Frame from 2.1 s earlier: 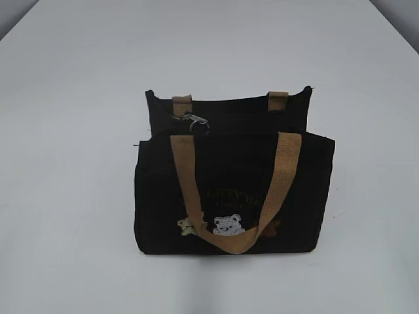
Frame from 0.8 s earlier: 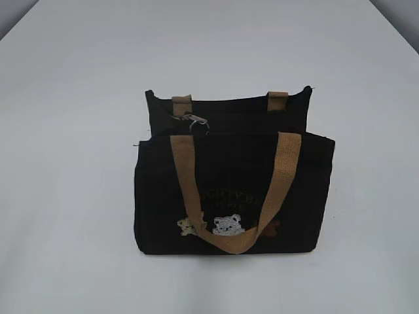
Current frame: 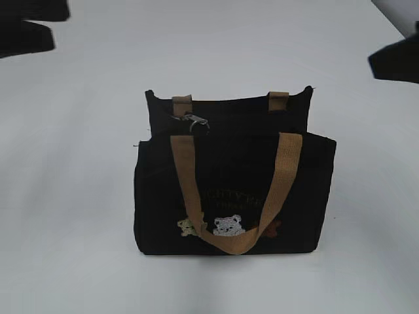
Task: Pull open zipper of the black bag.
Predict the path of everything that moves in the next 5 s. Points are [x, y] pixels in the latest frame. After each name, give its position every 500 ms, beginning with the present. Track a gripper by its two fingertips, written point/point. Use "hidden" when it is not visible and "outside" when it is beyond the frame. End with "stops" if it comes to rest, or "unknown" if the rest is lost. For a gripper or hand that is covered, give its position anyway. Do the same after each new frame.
metal zipper pull with ring: [198, 123] [198, 123] [199, 112] [198, 117] [197, 115] [199, 117] [201, 118] [203, 120] [199, 119] [196, 119] [198, 122]
robot's left gripper: [53, 35]/[69, 11] [155, 107]/[176, 91] [180, 112]/[186, 108] [185, 110]/[186, 110] [184, 110]/[185, 110] [184, 108]/[184, 108] [188, 106]/[188, 105] [186, 107]/[186, 107] [186, 107]/[186, 107] [185, 110]/[185, 110] [185, 110]/[185, 110]
robot's right gripper: [379, 70]/[418, 40] [293, 76]/[321, 45] [236, 105]/[257, 70] [206, 123]/[218, 98] [201, 124]/[211, 105] [208, 111]/[208, 110] [214, 98]/[216, 93] [201, 104]/[210, 89] [194, 128]/[203, 112] [189, 128]/[197, 114] [198, 137]/[204, 121]

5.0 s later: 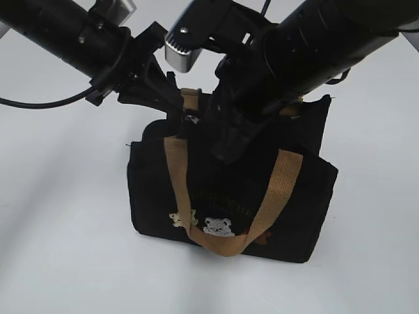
black tote bag with tan handles: [232, 177] [234, 176] [242, 175] [242, 174] [242, 175] [238, 176] stops
metal zipper pull with ring: [198, 122] [206, 121] [234, 116] [320, 113] [359, 129] hidden hidden hidden hidden hidden hidden
robot's left gripper: [185, 110]/[185, 110] [185, 110]/[185, 110] [189, 110]/[189, 110] [182, 114]/[182, 114] [175, 115]/[175, 115] [170, 111]/[172, 109] [64, 93]/[89, 93] outside outside stops
robot's right gripper: [198, 137]/[204, 121] [215, 127]/[215, 126] [239, 118]/[239, 118] [322, 122]/[322, 122] [359, 124]/[359, 124] [363, 130]/[371, 127] [398, 121]/outside outside outside stops

